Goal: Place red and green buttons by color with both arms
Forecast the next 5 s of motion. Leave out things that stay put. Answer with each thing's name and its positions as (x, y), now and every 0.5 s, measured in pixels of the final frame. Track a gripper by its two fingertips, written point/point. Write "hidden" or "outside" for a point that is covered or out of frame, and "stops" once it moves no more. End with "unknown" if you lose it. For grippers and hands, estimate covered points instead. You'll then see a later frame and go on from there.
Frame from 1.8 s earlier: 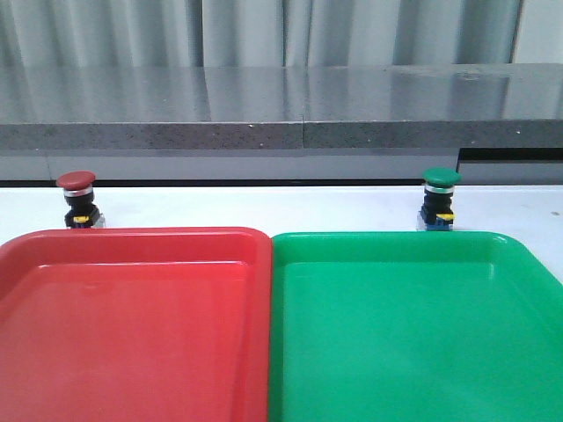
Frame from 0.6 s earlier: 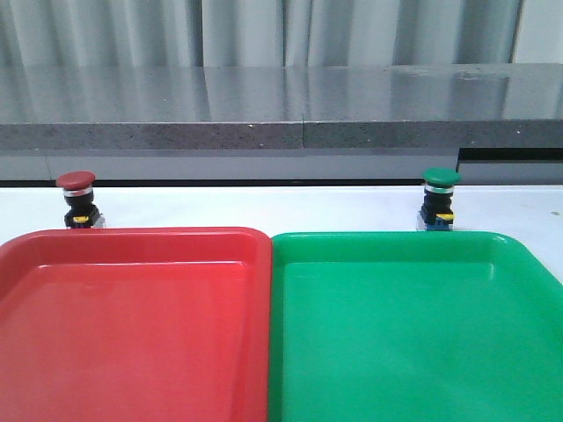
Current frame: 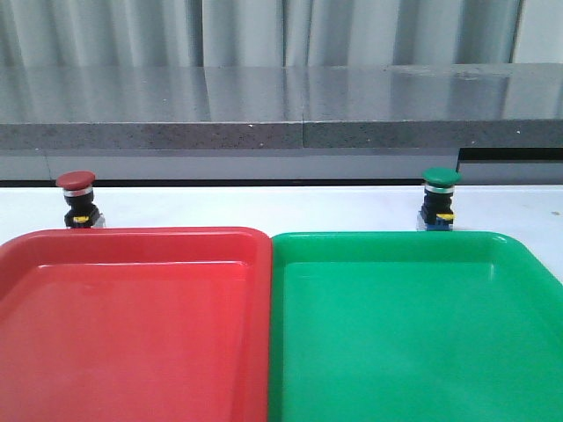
red push button: (81, 203) (81, 203) (81, 203) (81, 203) (81, 203) (81, 203) (77, 204) (72, 196) (65, 153) (74, 179) (84, 228)
robot's left gripper: outside outside outside outside/(44, 107) (77, 164)/(132, 156) (98, 225)/(148, 220) (109, 230)/(142, 226) (111, 227)/(137, 224) (108, 152)/(135, 147) (109, 210)/(143, 204) (129, 242)/(162, 236)

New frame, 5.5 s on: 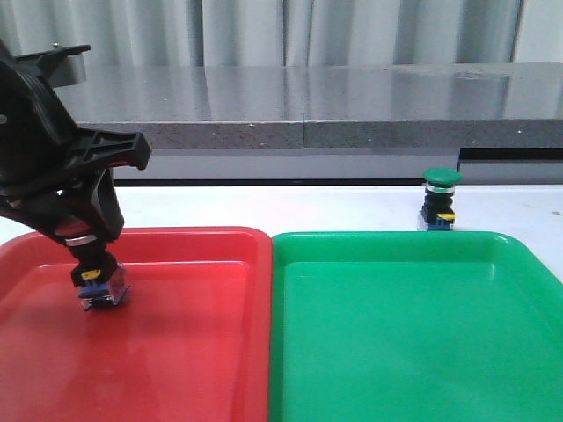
robot's left gripper: (133, 281)/(166, 277) (132, 284)/(168, 280) (120, 286)/(180, 278) (128, 215)/(186, 204) (94, 120)/(153, 106) outside/(12, 71) outside outside outside outside outside

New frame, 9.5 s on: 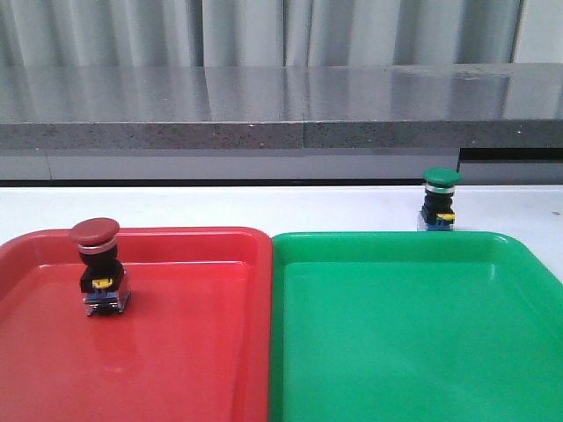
green push button: (438, 201) (438, 201) (438, 201) (441, 201) (444, 190) (438, 164) (425, 186) (426, 237) (424, 254) stops
robot's right gripper: outside (458, 53)/(520, 62) (416, 135)/(468, 139) (413, 193)/(463, 194) (420, 186)/(450, 187) (409, 136)/(441, 137) (398, 171)/(433, 171) (399, 217)/(436, 218) (397, 240)/(433, 240) (386, 243)/(435, 245) (385, 183)/(437, 186)

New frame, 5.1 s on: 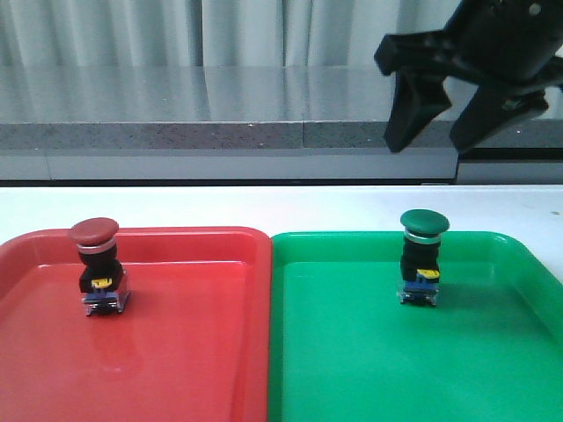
robot's right gripper: (390, 153)/(442, 156) (493, 34)/(551, 40) outside outside stops

